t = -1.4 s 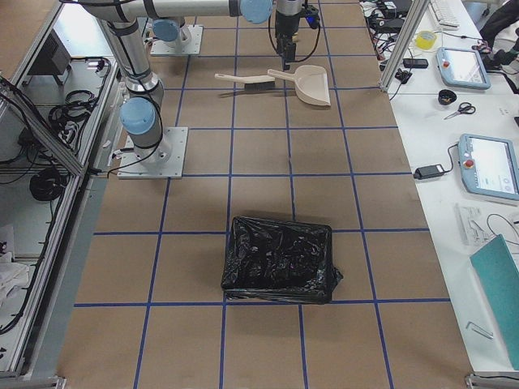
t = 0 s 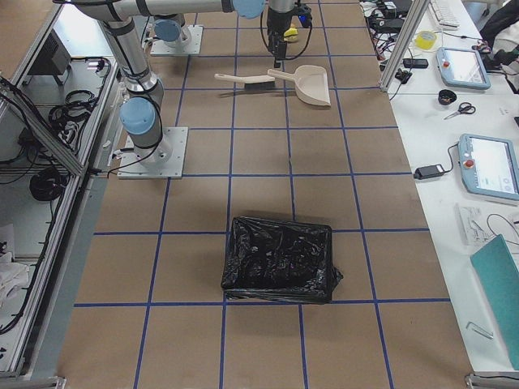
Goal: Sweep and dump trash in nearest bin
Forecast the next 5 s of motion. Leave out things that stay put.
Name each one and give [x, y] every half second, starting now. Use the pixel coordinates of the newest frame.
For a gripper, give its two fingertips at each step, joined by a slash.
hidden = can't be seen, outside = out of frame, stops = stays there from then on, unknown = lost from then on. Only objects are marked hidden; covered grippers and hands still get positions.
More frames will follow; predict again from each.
cream hand brush with black bristles: [248, 80] [248, 80] [248, 80] [248, 80] [248, 80] [248, 80] [248, 80] [248, 80] [252, 75] [257, 67] [263, 60]
beige plastic dustpan: [307, 83] [307, 83] [307, 83] [307, 83] [307, 83] [307, 83] [307, 84] [307, 86] [315, 63] [324, 33] [334, 3]
robot's left gripper: outside outside/[306, 4] [312, 17]/[314, 27] [307, 44]/[307, 56] [294, 61]/[292, 72] [284, 68]/[282, 79] [278, 72]/[276, 82] [277, 75]/[276, 81] [286, 67]/[285, 71] [307, 29]/[306, 32] outside
robot's right gripper: [272, 52]/[277, 68] [254, 45]/[258, 61] [234, 38]/[236, 52] [227, 49]/[228, 62] [227, 59]/[229, 72] [230, 69]/[232, 80] [229, 73]/[231, 84] [228, 77]/[229, 85] [229, 80]/[229, 83] [233, 76]/[234, 79] [242, 62]/[243, 65]

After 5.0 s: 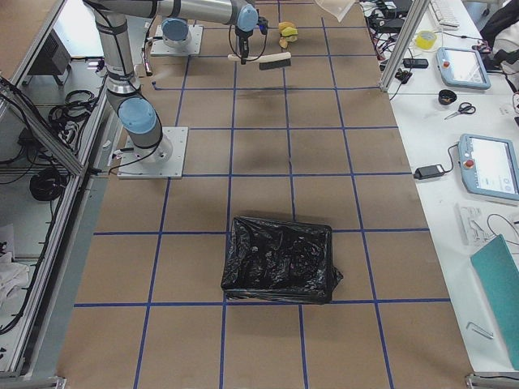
cream hand brush with black bristles: [263, 60] [270, 54] [277, 48] [283, 42] [281, 41] [277, 40] [277, 35] [276, 30] [276, 24] [277, 18] [277, 11]
beige plastic dustpan: [334, 2] [321, 4] [307, 6] [294, 7] [291, 11] [290, 15] stops
yellow sponge piece: [289, 33] [289, 33] [289, 33] [289, 32] [290, 32] [291, 32] [294, 31] [298, 30] stops
small pale yellow food scrap: [283, 43] hidden hidden hidden hidden hidden hidden hidden hidden hidden [291, 23]
robot's right gripper: [243, 62]/[243, 65] [254, 51]/[254, 54] [261, 43]/[261, 47] [262, 38]/[262, 41] [257, 39]/[257, 43] [256, 35]/[256, 38] [255, 29]/[255, 32] [255, 23]/[254, 27] [257, 20]/[256, 23] [257, 6]/[256, 10] [256, 1]/[255, 5]

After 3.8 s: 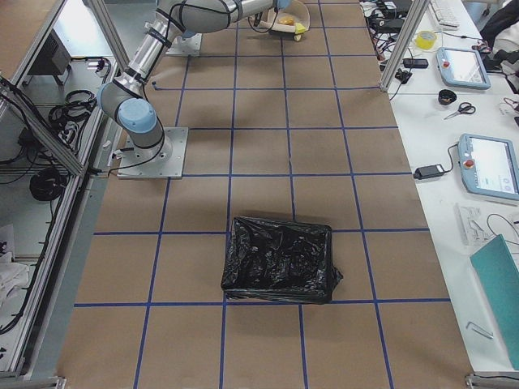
cream hand brush with black bristles: [276, 28] [276, 21] [277, 14] [279, 12] [289, 25] [293, 30] [292, 26] [289, 17] [286, 9] [287, 6] [291, 10]
yellow sponge piece: [299, 29] [299, 28] [298, 27] [298, 26] [298, 24] [298, 23] [298, 23] hidden hidden [298, 13] [300, 10]
robot's right gripper: [256, 24]/[256, 27] [257, 12]/[256, 16] [256, 1]/[255, 5] [260, 5]/[258, 9] [272, 20]/[271, 23] [274, 29]/[273, 32] [272, 24]/[271, 27] [268, 13]/[267, 17] outside/[263, 4] outside outside/[266, 2]

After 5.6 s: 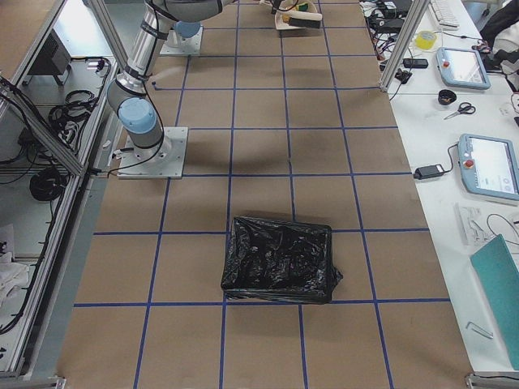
cream hand brush with black bristles: [296, 15] [287, 39] [277, 63] [267, 71] [258, 75] [258, 75] [259, 76] stops
robot's right gripper: [273, 12]/[273, 15] [269, 33]/[268, 37] [256, 62]/[255, 66] [246, 71]/[245, 75] [238, 74]/[238, 77] [239, 74]/[239, 77] [238, 76]/[238, 79] [238, 78]/[239, 82] [238, 79]/[239, 82] [238, 79]/[238, 82] [240, 75]/[241, 83]

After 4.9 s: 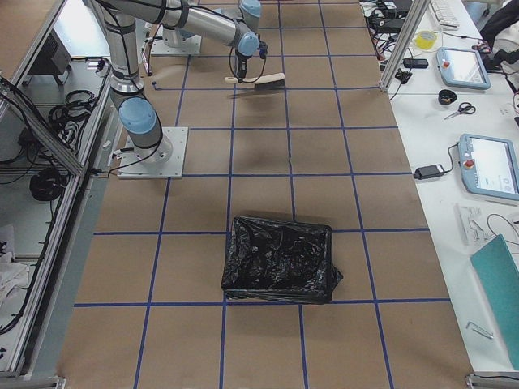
beige plastic dustpan: hidden hidden hidden hidden hidden [318, 60] [314, 74] [313, 82] stops
robot's left gripper: outside outside outside outside/[301, 2] [294, 24]/[294, 28] [287, 51]/[287, 55] [284, 67]/[284, 71] [284, 72]/[284, 76] [283, 74]/[283, 79] [284, 63]/[283, 75] [291, 42]/[293, 53]
robot's right gripper: [239, 76]/[240, 83] [244, 67]/[245, 79] [251, 58]/[254, 70] [265, 61]/[271, 74] [276, 69]/[282, 83] [275, 64]/[280, 79] [274, 62]/[279, 77] [272, 60]/[277, 74] [272, 61]/[277, 75] [272, 56]/[277, 71] [273, 53]/[277, 69]

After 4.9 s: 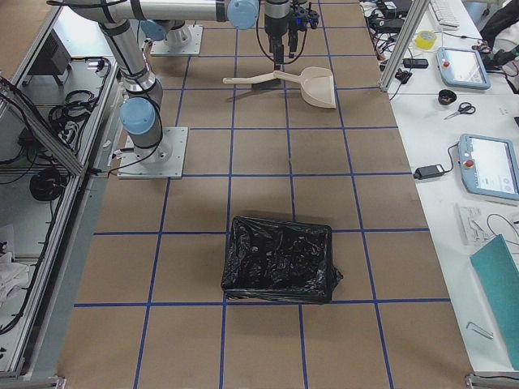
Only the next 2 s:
robot's left gripper: [289, 48]/[290, 59] [296, 19]/[298, 29] outside outside outside

